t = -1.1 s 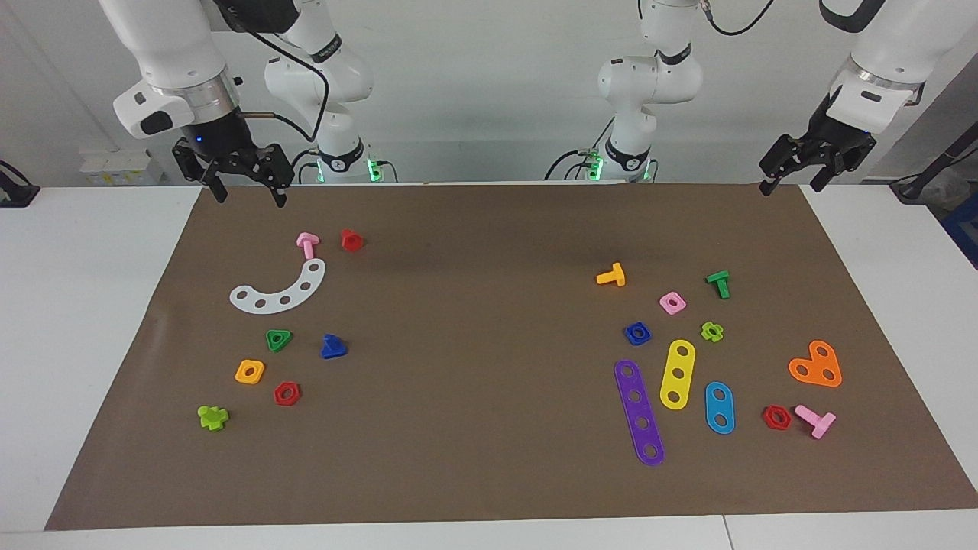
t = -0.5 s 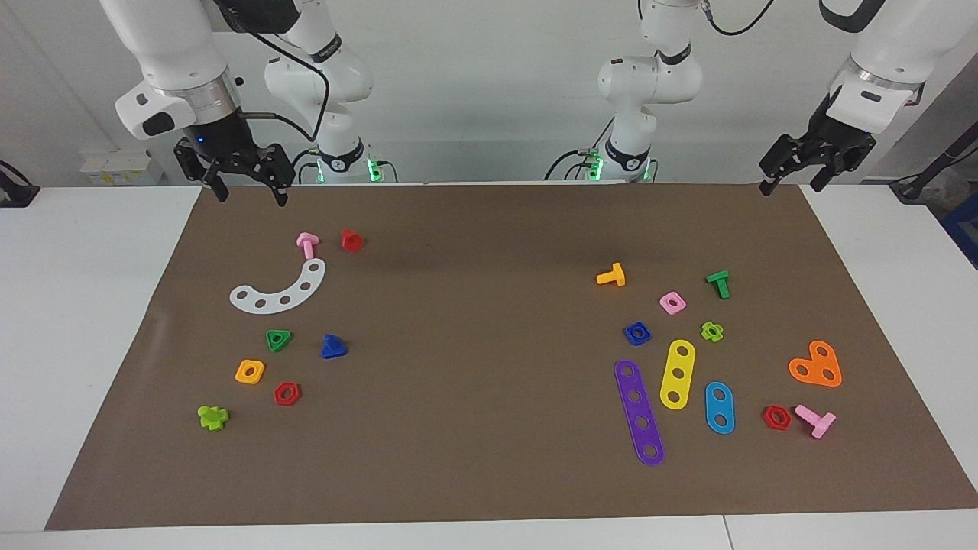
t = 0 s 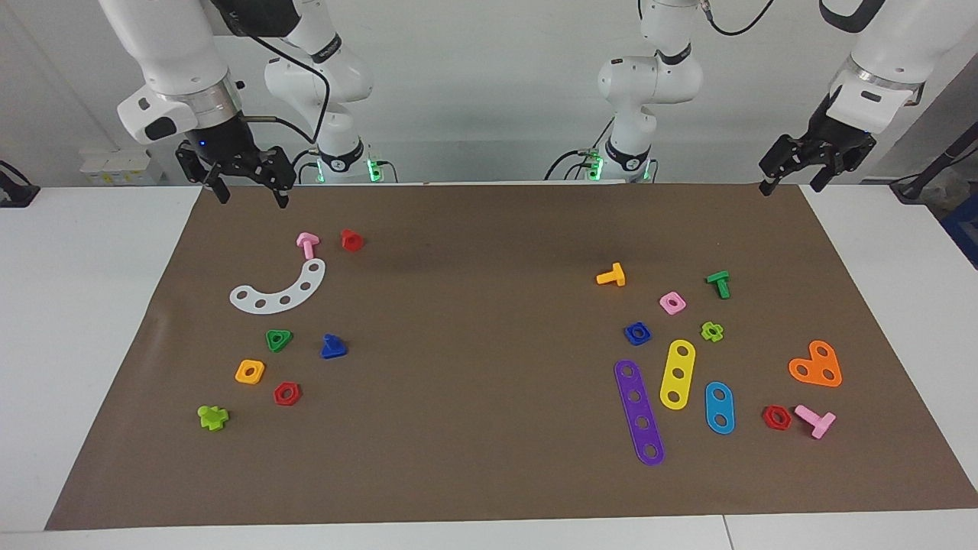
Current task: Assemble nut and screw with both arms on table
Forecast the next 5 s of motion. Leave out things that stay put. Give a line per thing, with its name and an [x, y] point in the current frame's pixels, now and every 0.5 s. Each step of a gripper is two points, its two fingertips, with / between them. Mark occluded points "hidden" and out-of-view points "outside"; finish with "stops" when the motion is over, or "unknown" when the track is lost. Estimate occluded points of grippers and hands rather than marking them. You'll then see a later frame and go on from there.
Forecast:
blue triangular-head screw: [333, 347] [333, 347] [333, 347] [333, 347] [333, 347] [334, 347] [336, 347] [357, 347] [419, 330] [450, 322] [466, 318]
robot's left gripper: [769, 190]/[816, 186] [769, 190]/[816, 186] [762, 190]/[810, 187] [731, 191]/[782, 191] [692, 198]/[742, 201] [671, 266]/[716, 267] [645, 310]/[686, 308] [629, 341]/[664, 336] [626, 342]/[657, 332] [628, 341]/[650, 333] [623, 339]/[641, 333]
robot's right gripper: [227, 200]/[281, 205] [235, 260]/[289, 264] [263, 321]/[313, 324] [285, 349]/[327, 351] [304, 347]/[340, 348] [317, 344]/[346, 344] [326, 343]/[338, 343] [342, 343]/[351, 343] [414, 323]/[422, 324] [453, 315]/[461, 315] [461, 313]/[469, 314]

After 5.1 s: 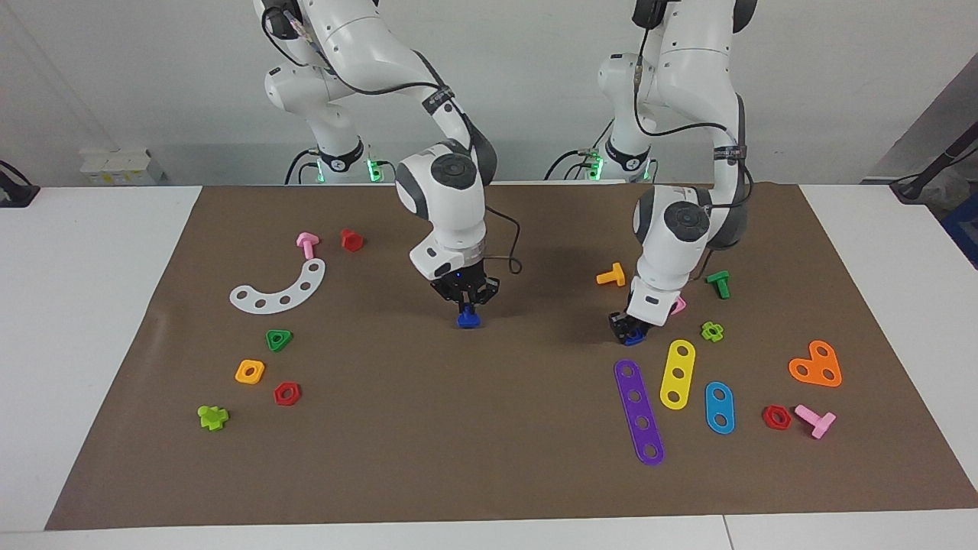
blue square nut: [631, 335] [619, 333] [565, 317] [504, 299] [474, 304] [473, 305] [472, 308] stops
robot's left gripper: [623, 339]/[641, 334] [615, 340]/[634, 335] [541, 320]/[561, 316] [484, 301]/[505, 298] [462, 307]/[483, 305] [461, 311]/[482, 309] [460, 313]/[480, 311] [462, 313]/[482, 311] [460, 313]/[484, 311] [460, 311]/[497, 306] [522, 312]/[562, 305]
robot's right gripper: [462, 312]/[471, 313] [452, 305]/[487, 308] [382, 275]/[428, 282] [270, 255]/[322, 261] [231, 243]/[284, 249] [227, 231]/[280, 237] stops

